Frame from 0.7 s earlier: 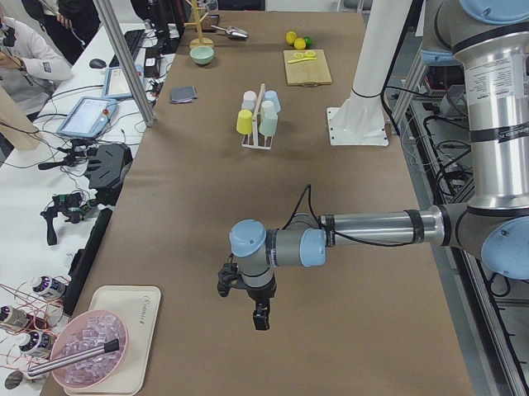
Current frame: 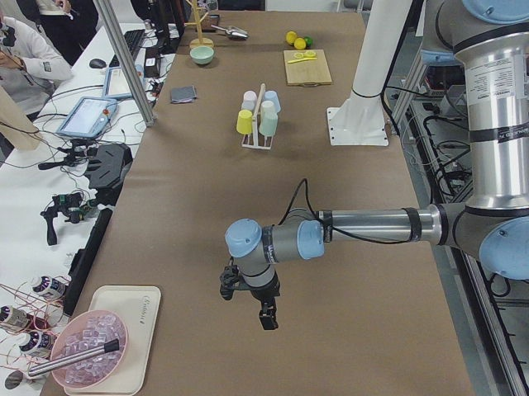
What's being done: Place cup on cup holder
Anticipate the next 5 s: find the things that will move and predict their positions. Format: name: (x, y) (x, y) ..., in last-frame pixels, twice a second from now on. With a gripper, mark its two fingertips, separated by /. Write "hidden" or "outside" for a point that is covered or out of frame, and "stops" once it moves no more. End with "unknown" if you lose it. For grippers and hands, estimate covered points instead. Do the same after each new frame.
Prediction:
robot's left gripper: (275, 327)/(277, 297) (263, 319)/(265, 289) (259, 316)/(260, 287) (257, 314)/(258, 285) (257, 313)/(259, 283) (257, 308)/(259, 279) (258, 306)/(260, 277) (266, 308)/(268, 279) (280, 322)/(279, 292) (281, 347)/(282, 315) (278, 342)/(278, 310)

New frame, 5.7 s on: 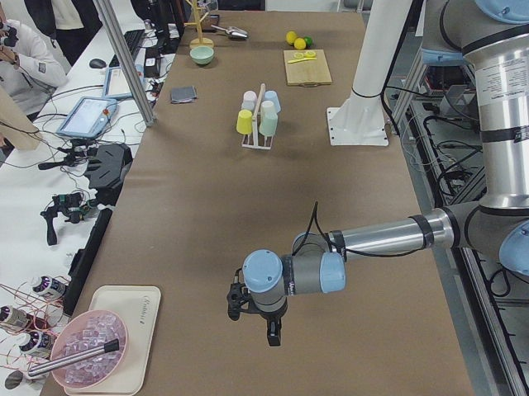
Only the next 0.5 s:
robot's left gripper: (276, 336)/(276, 304) (258, 323)/(259, 290)

